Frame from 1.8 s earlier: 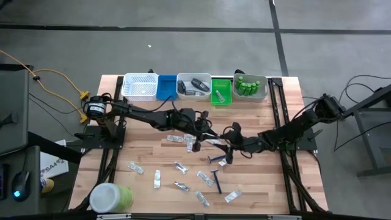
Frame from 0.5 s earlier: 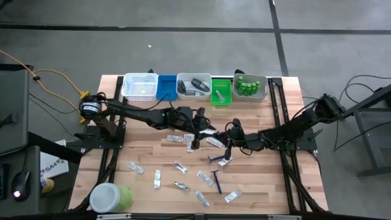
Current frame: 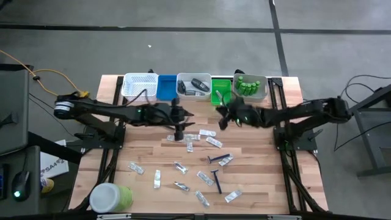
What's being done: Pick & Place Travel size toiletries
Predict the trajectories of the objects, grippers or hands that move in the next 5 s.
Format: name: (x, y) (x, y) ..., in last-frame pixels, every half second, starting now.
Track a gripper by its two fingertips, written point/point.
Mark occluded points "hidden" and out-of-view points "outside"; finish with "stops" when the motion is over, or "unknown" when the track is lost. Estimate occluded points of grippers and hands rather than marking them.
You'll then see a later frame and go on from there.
small silver tube: (217, 109) (221, 94) (219, 95) stops
robot's left gripper: (194, 115)/(195, 122) (180, 115)/(181, 122) (178, 116)/(179, 123) (177, 116)/(178, 123) (177, 116)/(178, 123) (178, 117)/(178, 124) (177, 118)/(178, 125) (173, 125)/(174, 131) (170, 150)/(168, 157) (178, 157)/(174, 166) (178, 160)/(174, 168)
robot's right gripper: (216, 108)/(216, 108) (221, 92)/(222, 92) (221, 95)/(224, 93) (223, 103)/(227, 100) (226, 121)/(228, 117) (231, 140)/(232, 137) (234, 147)/(235, 143) (235, 152)/(236, 148) stops

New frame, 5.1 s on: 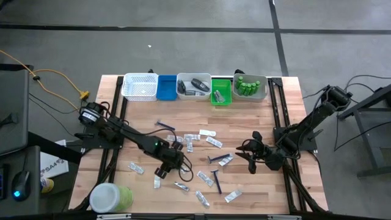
small silver tube: (181, 167) (181, 167) (183, 167) (188, 166) (190, 165) (193, 163) (204, 158) (212, 153) stops
robot's left gripper: (178, 161)/(174, 168) (176, 164)/(175, 166) (178, 164)/(176, 166) (180, 162)/(179, 164) (181, 159)/(180, 161) (187, 156)/(186, 158) (202, 150)/(201, 153) (207, 148)/(206, 150) stops
robot's right gripper: (235, 153)/(236, 149) (235, 153)/(236, 149) (235, 153)/(235, 150) (235, 154)/(236, 150) (235, 156)/(235, 152) (234, 153)/(235, 149) (227, 152)/(228, 148) (212, 156)/(215, 145) (207, 156)/(210, 145) (209, 151)/(210, 147) (209, 152)/(210, 149)

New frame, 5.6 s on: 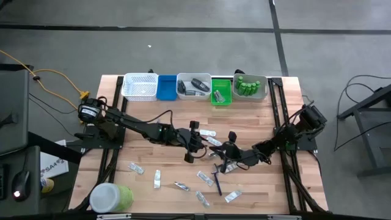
small silver tube: (213, 153) (213, 153) (213, 154) (213, 155) (213, 155) (213, 152) (213, 126) (218, 94) (219, 95) stops
robot's left gripper: (208, 141)/(207, 145) (204, 142)/(204, 146) (205, 142)/(204, 151) (193, 136)/(193, 142) (178, 138)/(178, 143) (172, 141)/(172, 146) (171, 141)/(172, 146) (172, 142)/(172, 147) (172, 142)/(172, 148) (172, 150)/(171, 156) (179, 168)/(174, 175)
robot's right gripper: (209, 148)/(209, 148) (213, 149)/(213, 149) (217, 156)/(217, 149) (212, 156)/(211, 149) (216, 158)/(214, 151) (216, 155)/(216, 153) (214, 131)/(214, 130) (219, 95)/(220, 94) (218, 95)/(224, 90) (220, 117)/(224, 110) (220, 146)/(223, 137)

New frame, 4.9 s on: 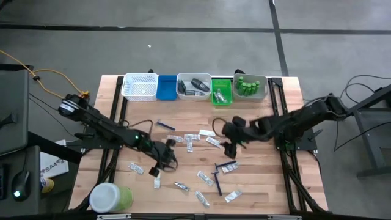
small silver tube: (181, 186) (181, 186) (182, 186) (182, 186) (191, 180) (196, 176) (200, 173) (203, 170) (203, 170) (203, 170) (206, 158)
robot's left gripper: (177, 163)/(174, 169) (182, 180)/(176, 188) (181, 179)/(177, 186) (178, 183)/(177, 184) (188, 174)/(187, 175) (196, 166)/(195, 168) (198, 165)/(197, 167) stops
robot's right gripper: (220, 143)/(223, 134) (223, 154)/(226, 144) (224, 158)/(227, 148) (224, 158)/(227, 148) (213, 170)/(215, 159) (205, 174)/(206, 164) (204, 175)/(204, 164) (203, 171)/(205, 161) (204, 169)/(204, 166) stops

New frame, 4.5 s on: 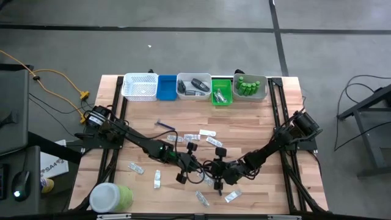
small silver tube: (203, 170) (206, 158) (209, 147) (214, 122) (220, 94) stops
robot's left gripper: (200, 166)/(200, 167) (199, 164)/(198, 166) (191, 150)/(189, 157) (184, 139)/(184, 146) (183, 135)/(183, 142) (183, 135)/(183, 142) (177, 132)/(178, 139) (169, 125)/(170, 132) (167, 126)/(168, 134) stops
robot's right gripper: (203, 169)/(203, 166) (203, 168)/(203, 166) (206, 153)/(207, 151) (219, 111)/(221, 110) (225, 95)/(226, 94) (222, 91)/(225, 90) (223, 106)/(225, 104) (225, 143)/(226, 140) (221, 165)/(220, 157) (220, 168)/(219, 162) (220, 166)/(219, 163)

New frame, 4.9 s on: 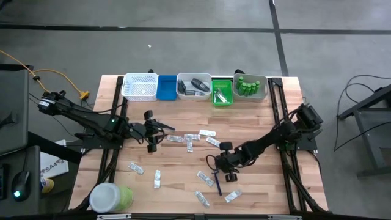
white sachet: (205, 178) (202, 181) (199, 184) stops
robot's right gripper: (220, 167)/(219, 163) (219, 163)/(219, 162) (215, 156)/(215, 156) (223, 163)/(223, 163) (228, 180)/(225, 173) (231, 188)/(226, 180) (228, 187)/(222, 180) (227, 186)/(222, 182) (226, 186)/(223, 184) (225, 186)/(221, 184) (223, 186)/(220, 185)

